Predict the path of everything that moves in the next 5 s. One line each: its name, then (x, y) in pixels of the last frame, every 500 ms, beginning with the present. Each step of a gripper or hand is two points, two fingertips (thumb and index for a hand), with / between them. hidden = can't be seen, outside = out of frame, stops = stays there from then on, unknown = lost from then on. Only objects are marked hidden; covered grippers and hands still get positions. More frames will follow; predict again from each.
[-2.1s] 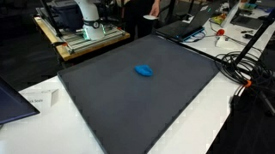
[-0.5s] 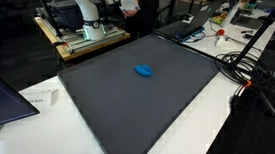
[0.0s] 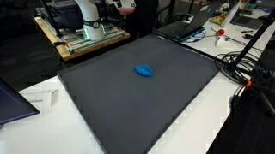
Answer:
white dough scraper: (127, 2) (124, 5) (124, 6) (124, 3) (125, 2) (126, 3) (126, 3) (126, 3) (126, 3) (126, 3) (138, 5)
human hand on the right: (123, 8)/(119, 11) (122, 11)/(119, 14) (135, 19)/(135, 22) (155, 20)/(156, 23) (159, 14)/(159, 16) (156, 7)/(156, 10) (161, 6)/(161, 9) (164, 7)/(164, 10) (160, 7)/(160, 10) (161, 6)/(161, 9) (163, 6)/(163, 9)
gripper: (120, 7)/(123, 1) (121, 5)/(121, 4) (122, 4)/(122, 4) (121, 1)/(121, 0) outside outside outside outside outside outside (136, 0)/outside

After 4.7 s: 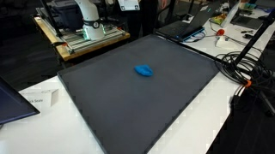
white dough scraper: (128, 3) (146, 8) (153, 23) (151, 33) (149, 44) (147, 52) (146, 52) (145, 51) (146, 49) (149, 50) (151, 48)
human hand on the right: (162, 6)/(162, 9) (164, 6)/(164, 9) (165, 6)/(165, 9) outside outside outside outside outside (146, 2)/(144, 5) stops
gripper: outside (144, 4)/(144, 4) (151, 20)/(151, 19) (152, 32)/(153, 32) (150, 42)/(150, 42) (148, 48)/(149, 48) (148, 48)/(148, 48) (146, 48)/(147, 48) (148, 45)/(149, 46) (151, 47)/(152, 47) (153, 47)/(153, 47)

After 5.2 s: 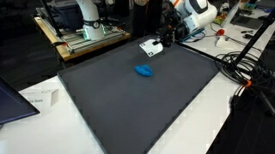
white dough scraper: (151, 47) (152, 47) (150, 53) (145, 56) (143, 54) (146, 50) (146, 48) (145, 48) (145, 49) hidden hidden
human hand on the right: (144, 2)/(141, 5) (140, 3)/(137, 6) (137, 3)/(135, 6) outside outside (161, 4)/(162, 7) (161, 4)/(162, 7) (162, 4)/(162, 7) (162, 4)/(162, 7) outside outside
gripper: (154, 44)/(154, 45) (154, 44)/(155, 44) (151, 49)/(151, 49) (144, 53)/(145, 53) (141, 52)/(141, 51) (144, 49)/(145, 48) (142, 47)/(143, 47) (143, 48)/(143, 47) (142, 48)/(142, 47) (142, 50)/(142, 49) (141, 53)/(141, 52)

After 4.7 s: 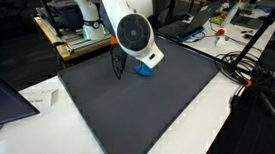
gripper: (142, 52)/(142, 51) (141, 54)/(141, 53) (141, 55)/(141, 55) (144, 53)/(144, 52) (147, 51)/(147, 51) (145, 50)/(145, 49) (144, 47)/(144, 46) (146, 47)/(146, 46) (148, 45)/(148, 44) (144, 45)/(144, 44) (146, 48)/(145, 47)

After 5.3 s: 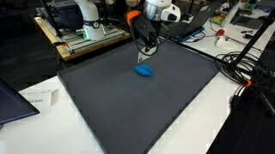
white dough scraper: (147, 53) (148, 59) (148, 63) (147, 66) (146, 68) (146, 69) (146, 70) (146, 70) (145, 71) stops
gripper: (146, 51)/(146, 51) (148, 57)/(147, 57) (148, 60)/(148, 60) (148, 63)/(147, 62) (147, 65)/(147, 64) (147, 66)/(147, 66) (147, 67)/(147, 66) (147, 67)/(147, 67) (147, 68)/(147, 68) stops

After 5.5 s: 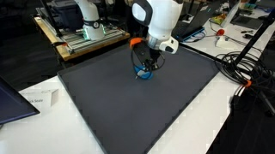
white dough scraper: (143, 73) (140, 75) (136, 75) (136, 70) (138, 63) (143, 56) (146, 55) (155, 53) (159, 52) (160, 51) (162, 51)
small blue play dough piece: (147, 76) (144, 79) (142, 80) stops
human hand on the right: (132, 3)/(130, 6) outside outside (161, 3)/(161, 6) (160, 5)/(160, 8) outside outside (135, 3)/(132, 6) stops
gripper: (146, 72)/(145, 71) (142, 74)/(141, 74) (135, 74)/(135, 74) (134, 69)/(134, 68) (136, 61)/(136, 60) (144, 52)/(144, 52) (144, 53)/(144, 52) (155, 51)/(155, 50) (157, 50)/(158, 49) (158, 49)/(158, 49) (161, 47)/(161, 47)

